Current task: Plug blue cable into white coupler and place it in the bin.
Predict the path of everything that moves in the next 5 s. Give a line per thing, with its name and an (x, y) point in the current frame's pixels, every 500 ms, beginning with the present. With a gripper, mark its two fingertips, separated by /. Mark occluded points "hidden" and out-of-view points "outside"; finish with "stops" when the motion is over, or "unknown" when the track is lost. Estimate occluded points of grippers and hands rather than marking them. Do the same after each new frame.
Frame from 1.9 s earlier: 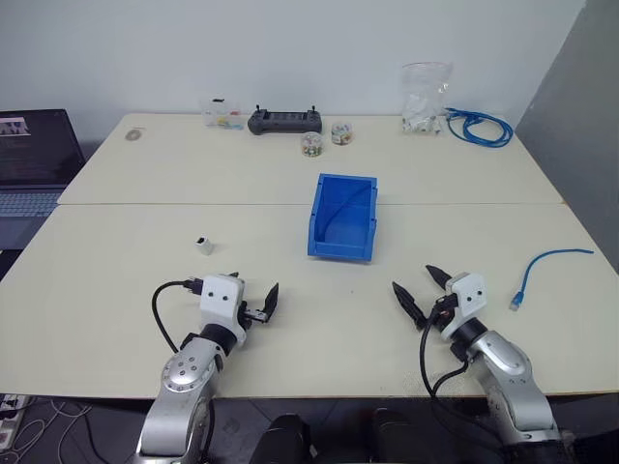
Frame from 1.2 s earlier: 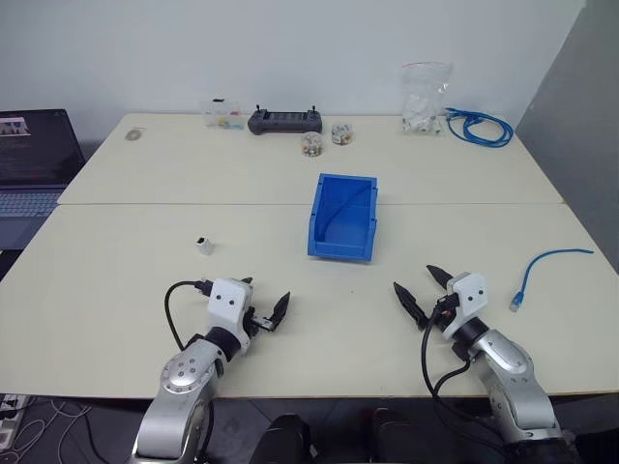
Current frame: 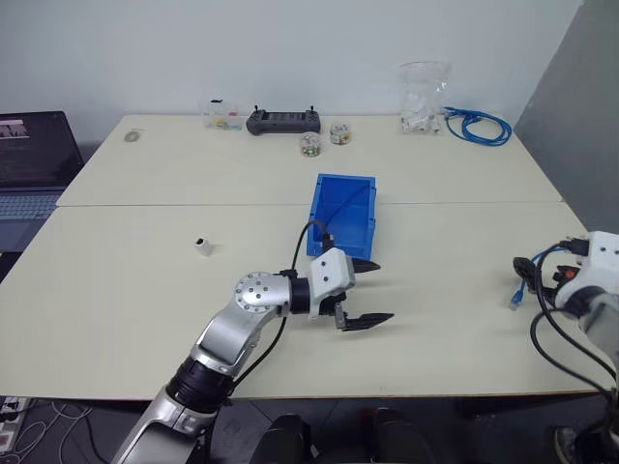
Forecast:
short blue network cable: (540, 259) (537, 257) (524, 247) (486, 250) (485, 258) (486, 260) (488, 260) (491, 261) (498, 274) (421, 299) (386, 307)
left gripper: (381, 267)/(395, 315) (387, 268)/(399, 318) (381, 272)/(393, 321) (350, 281)/(362, 327) (344, 281)/(357, 326) (348, 283)/(360, 329) (352, 283)/(364, 330) (356, 284)/(368, 331) (325, 290)/(338, 334) (285, 292)/(298, 335) (260, 293)/(274, 335)
right gripper: (514, 265)/(520, 258) (509, 270)/(517, 263) (505, 268)/(509, 256) (471, 270)/(474, 252) (486, 281)/(481, 257) (482, 272)/(498, 250) (480, 280)/(487, 254) (479, 293)/(471, 272) (461, 291)/(460, 283) (375, 302)/(376, 298) (336, 311)/(335, 298)

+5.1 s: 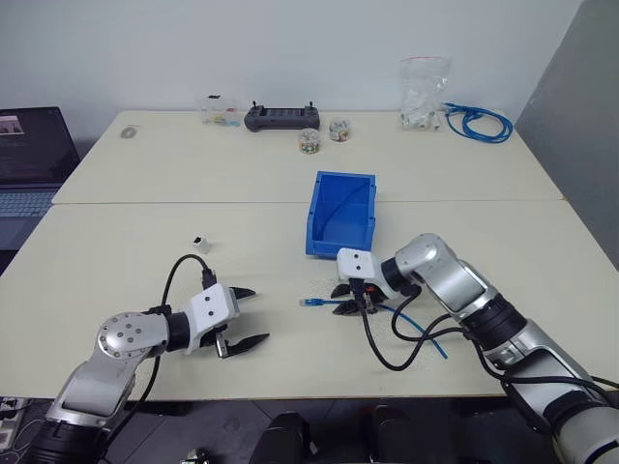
short blue network cable: (382, 307) (382, 307) (382, 307) (382, 307) (379, 309) (438, 258) (443, 263) (446, 261) (455, 261) (445, 256) (439, 253)
left gripper: (256, 293)/(270, 334) (280, 287)/(290, 327) (304, 281)/(309, 319) (311, 302)/(311, 316) (307, 308)/(308, 314) (344, 287)/(344, 294) (344, 299)/(343, 304) (344, 301)/(342, 307) (347, 303)/(346, 310) (346, 304)/(346, 313) (323, 295)/(332, 314)
right gripper: (332, 312)/(330, 297) (347, 327)/(349, 298) (363, 342)/(368, 299) (363, 342)/(369, 297) (366, 341)/(371, 296) (362, 359)/(371, 312) (352, 309)/(363, 282) (335, 307)/(345, 281) (343, 298)/(346, 286) (346, 293)/(347, 287) (344, 288)/(346, 282)

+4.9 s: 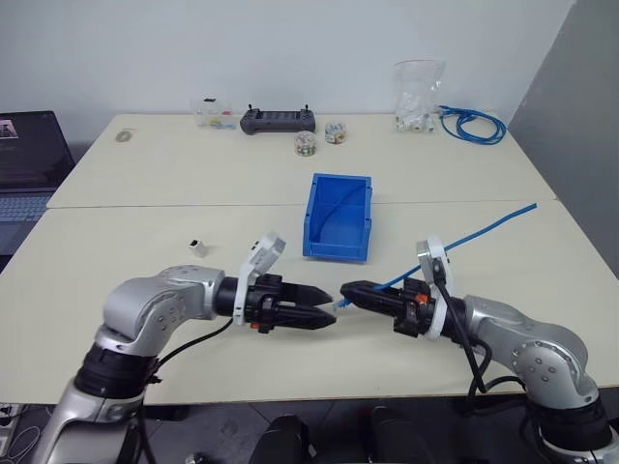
short blue network cable: (436, 255) (453, 243) (452, 235) (452, 232) (452, 232) (452, 237) (452, 242) (454, 248) (443, 251) (418, 257) (398, 261)
white coupler: (198, 248) (199, 246) hidden hidden hidden hidden hidden hidden (325, 331) (328, 328) (330, 327)
left gripper: (334, 300)/(337, 320) (282, 275)/(311, 292) (198, 250)/(239, 249) (194, 247)/(226, 240) (198, 246)/(221, 237) (209, 250)/(228, 243) (220, 254)/(236, 249) (250, 257)/(264, 261) (305, 305)/(312, 322) (330, 321)/(335, 343) (333, 319)/(338, 340)
right gripper: (340, 292)/(341, 286) (360, 271)/(362, 266) (361, 268)/(363, 263) (361, 265)/(363, 260) (361, 266)/(363, 261) (361, 271)/(363, 266) (362, 276)/(364, 271) (364, 282)/(366, 277) (355, 288)/(357, 282) (340, 308)/(342, 300) (333, 315)/(334, 307)

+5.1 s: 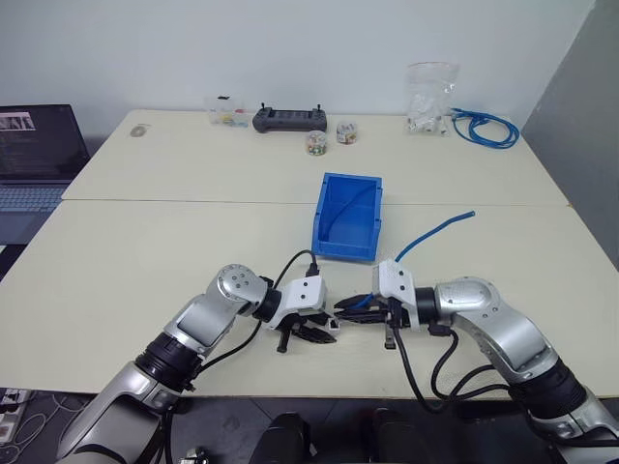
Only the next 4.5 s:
short blue network cable: (397, 261) (392, 263) (380, 273) (374, 266) (366, 264) (361, 272) (365, 275) (385, 253) (420, 156) (389, 174)
white coupler: (330, 327) (330, 327) (330, 329) (329, 329) (326, 332) (323, 334) (324, 335) (321, 318) (329, 222) (339, 232)
left gripper: (333, 319)/(338, 340) (333, 320)/(337, 341) (332, 320)/(336, 341) (331, 321)/(335, 342) (328, 323)/(332, 345) (325, 325)/(328, 347) (325, 326)/(329, 347) (311, 303)/(316, 342) (301, 259)/(315, 300) (297, 246)/(313, 285)
right gripper: (334, 314)/(334, 306) (332, 315)/(333, 307) (328, 324)/(328, 316) (326, 323)/(325, 315) (322, 326)/(321, 317) (319, 328)/(318, 320) (319, 329)/(318, 321) (319, 305)/(320, 298) (335, 203)/(337, 197) (374, 204)/(383, 183)

